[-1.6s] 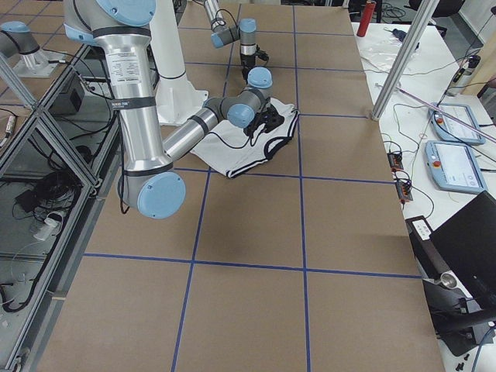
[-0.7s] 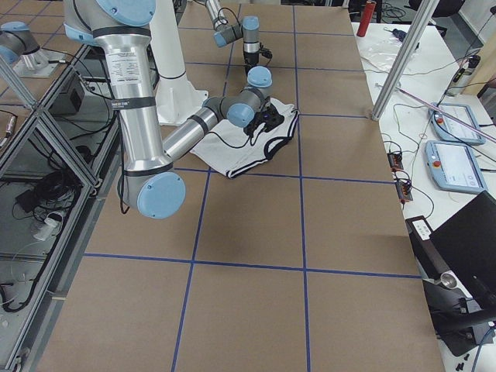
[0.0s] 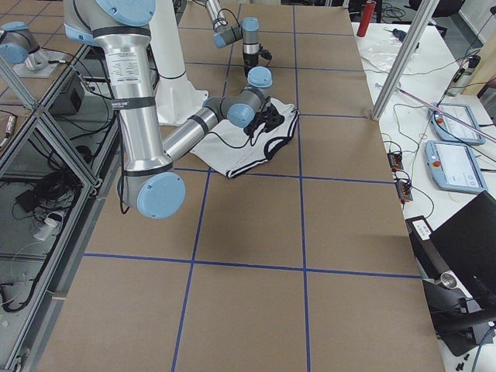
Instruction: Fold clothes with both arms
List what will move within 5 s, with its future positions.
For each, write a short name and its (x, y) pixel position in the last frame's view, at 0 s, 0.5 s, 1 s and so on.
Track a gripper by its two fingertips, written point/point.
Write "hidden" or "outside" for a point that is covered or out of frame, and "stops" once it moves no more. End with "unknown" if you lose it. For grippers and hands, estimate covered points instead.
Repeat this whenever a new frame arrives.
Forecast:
white shirt with black trim: (245, 136) (245, 136) (245, 136) (250, 133) (258, 129) (266, 126) (274, 123) (281, 121) stops
robot's left gripper: (251, 87)/(254, 90) (250, 88)/(253, 91) (249, 89)/(252, 91) (249, 90)/(250, 91) (260, 86)/(260, 86) (303, 86)/(303, 87) (325, 91)/(326, 91) (322, 88)/(326, 89) (313, 84)/(317, 86) stops
robot's right gripper: (269, 126)/(253, 136) (269, 126)/(253, 136) (269, 126)/(253, 137) (269, 126)/(253, 137) (269, 126)/(253, 136) (272, 123)/(256, 134) (276, 119)/(260, 131) (271, 115)/(256, 127) (250, 115)/(236, 126) (238, 123)/(223, 132) (236, 127)/(221, 136)

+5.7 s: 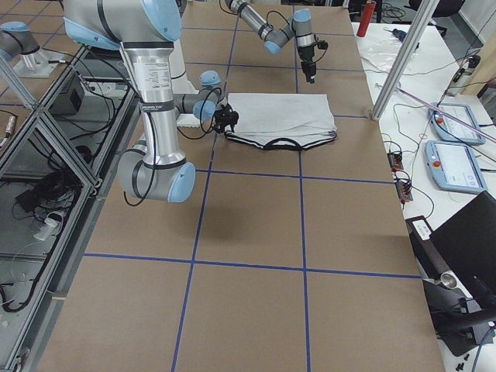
robot's left gripper: (309, 82)/(313, 84) (308, 81)/(311, 83) (287, 79)/(290, 80) (249, 84)/(252, 86) (231, 90)/(234, 93) (227, 93)/(230, 95) (229, 93)/(231, 95) (230, 94)/(230, 94) (228, 89)/(228, 89) (222, 72)/(223, 72) (252, 67)/(252, 67)
robot's right gripper: (234, 131)/(225, 137) (231, 131)/(230, 132) (230, 126)/(229, 127) (227, 124)/(226, 125) (227, 124)/(226, 125) (227, 124)/(226, 125) (226, 124)/(226, 124) (226, 123)/(225, 124) (225, 122)/(224, 122) (218, 112)/(217, 113) (253, 106)/(252, 107)

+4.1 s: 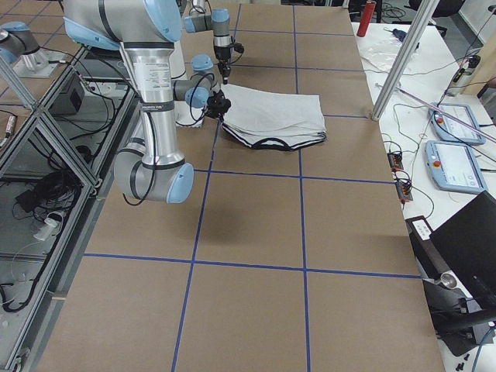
white shirt with black trim: (274, 119) (277, 118) (280, 118) (283, 117) (285, 118) stops
robot's left gripper: (226, 85)/(226, 85) (228, 69)/(228, 69) (260, 68)/(260, 68) (282, 76)/(282, 76) (299, 81)/(299, 81) (313, 74)/(315, 77) (317, 65)/(318, 68) (310, 42)/(309, 46) (309, 13)/(305, 18) outside/(296, 1) outside
robot's right gripper: (223, 121)/(222, 121) (223, 110)/(223, 111) (262, 107)/(261, 107) (290, 113)/(289, 114) (307, 119)/(306, 119) (330, 121)/(323, 129) (344, 140)/(336, 154) (345, 179)/(342, 199) (341, 207)/(344, 231) (331, 216)/(335, 242) (325, 215)/(329, 240)

